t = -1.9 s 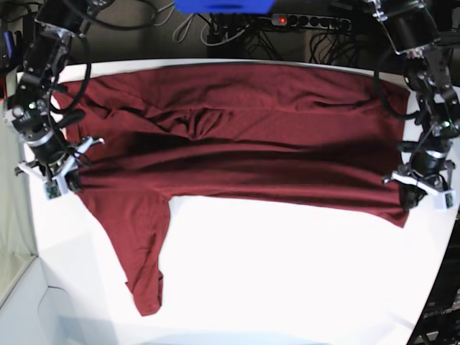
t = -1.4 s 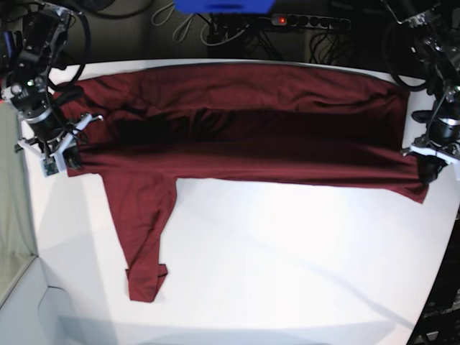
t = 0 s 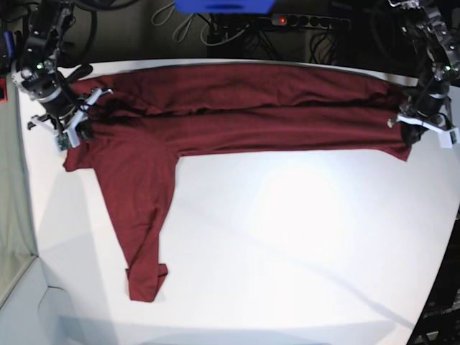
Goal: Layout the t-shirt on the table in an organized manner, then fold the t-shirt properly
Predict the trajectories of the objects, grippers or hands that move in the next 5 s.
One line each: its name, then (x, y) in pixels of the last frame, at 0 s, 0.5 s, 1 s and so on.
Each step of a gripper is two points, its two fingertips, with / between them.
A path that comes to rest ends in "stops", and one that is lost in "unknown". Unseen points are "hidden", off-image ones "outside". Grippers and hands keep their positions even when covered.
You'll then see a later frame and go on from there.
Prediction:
robot's left gripper: (408, 145)/(407, 145) (404, 135)/(403, 135) (400, 126)/(385, 131) stops
robot's right gripper: (90, 139)/(89, 139) (94, 129)/(93, 129) (74, 137)/(55, 143) (98, 224)/(80, 228) (124, 230)/(108, 232) (135, 224)/(120, 226) (118, 234)/(102, 235) (129, 221)/(112, 222) (125, 222)/(124, 222) (158, 229)/(156, 229) (198, 204)/(197, 205)

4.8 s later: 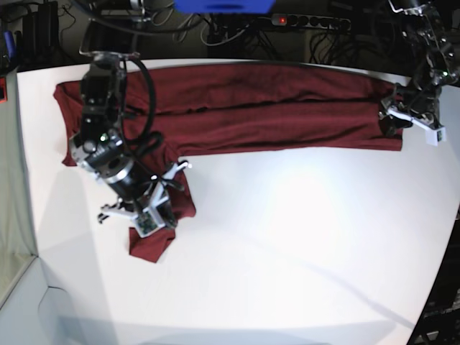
robot's left gripper: (399, 127)/(383, 133) (399, 127)/(383, 132) (399, 127)/(383, 132) (399, 127)/(383, 132) (400, 129)/(384, 134) (412, 171)/(389, 177) (267, 232)/(232, 221) (206, 221)/(178, 190) (194, 196)/(168, 167) (188, 184)/(173, 166) (186, 183)/(183, 179)
robot's right gripper: (173, 227)/(171, 227) (225, 178)/(224, 179) (262, 128)/(261, 129) (277, 92)/(273, 101) (252, 102)/(243, 118) (221, 119)/(210, 133) (179, 136)/(166, 148) (143, 146)/(129, 156) (134, 150)/(119, 158) (128, 150)/(114, 159) (128, 150)/(114, 159)

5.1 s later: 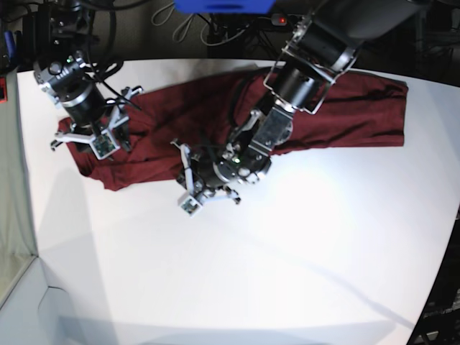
robot's left gripper: (186, 183)/(183, 179) (189, 207)/(171, 189) (208, 199)/(190, 184) (200, 194)/(197, 192) (200, 220)/(199, 219) (268, 210)/(266, 210) (354, 168)/(352, 168) (402, 142)/(400, 142) (400, 118)/(399, 118) (420, 111)/(399, 123) (419, 103)/(400, 115)
robot's right gripper: (128, 150)/(114, 159) (132, 144)/(118, 152) (132, 144)/(118, 152) (132, 144)/(119, 152) (132, 144)/(118, 152) (133, 144)/(119, 152) (147, 142)/(133, 151) stops

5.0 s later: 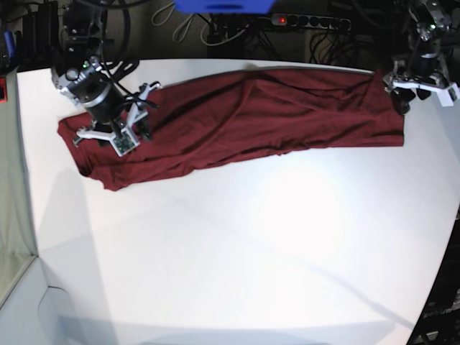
robot's left gripper: (419, 103)/(400, 115) (407, 108)/(385, 117) (408, 103)/(386, 111) (386, 108)/(378, 110) (387, 103)/(379, 106) (386, 95)/(378, 97) (394, 123)/(393, 123) (395, 124)/(393, 124) (404, 114)/(380, 123) (408, 117)/(383, 127) (398, 118)/(391, 121)
robot's right gripper: (150, 141)/(136, 149) (153, 141)/(139, 149) (153, 141)/(139, 150) (152, 142)/(139, 150) (152, 146)/(138, 154) (152, 146)/(138, 155) (152, 146)/(138, 155) (152, 146)/(138, 155) (151, 146)/(137, 154) (151, 146)/(137, 154) (150, 154)/(136, 162)

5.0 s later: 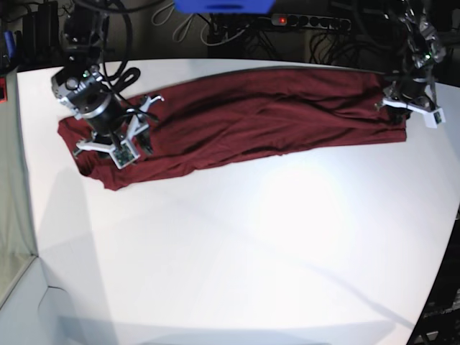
dark red long-sleeved t-shirt: (227, 121) (227, 121) (211, 125) (197, 128) (188, 129) (185, 130) (185, 129) stops
robot's left gripper: (398, 118)/(391, 121) (399, 136)/(396, 138) (363, 150)/(359, 151) (257, 159)/(252, 157) (216, 151)/(211, 149) (211, 166)/(206, 165) (202, 152)/(197, 151) (205, 155)/(185, 147) (242, 154)/(241, 154) (175, 94)/(175, 94) (217, 132)/(217, 132)
robot's right gripper: (150, 154)/(136, 162) (151, 151)/(138, 160) (151, 151)/(138, 159) (152, 150)/(138, 159) (151, 151)/(137, 159) (151, 151)/(137, 159) (151, 152)/(137, 160) (150, 158)/(136, 167) (148, 159)/(134, 168) (148, 164)/(134, 173) (146, 166)/(132, 174)

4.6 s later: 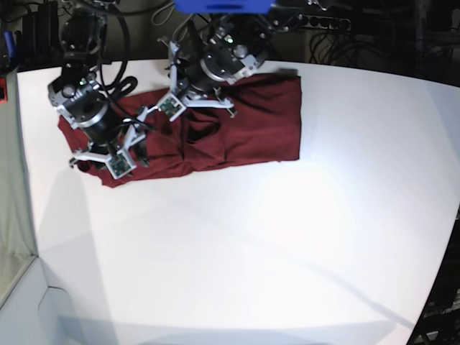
dark red long-sleeved t-shirt: (184, 129) (181, 129) (177, 130) (175, 131) (175, 131) (175, 131) (175, 131) (177, 130) (178, 130) (184, 129) (195, 129)
robot's left gripper: (175, 94)/(175, 93) (223, 131)/(223, 130) (216, 140)/(216, 140) (185, 168)/(184, 168) (216, 188)/(212, 187) (291, 155)/(275, 152) (290, 149)/(275, 147) (291, 151)/(275, 149) (297, 155)/(281, 153) (322, 147)/(306, 147) (320, 136)/(305, 136)
robot's right gripper: (147, 165)/(133, 174) (146, 165)/(132, 174) (141, 166)/(127, 174) (135, 165)/(121, 173) (97, 178)/(66, 188) (99, 164)/(70, 171) (85, 157)/(57, 161) (103, 152)/(80, 154) (93, 154)/(91, 154) (84, 164)/(82, 165) (97, 167)/(95, 167)

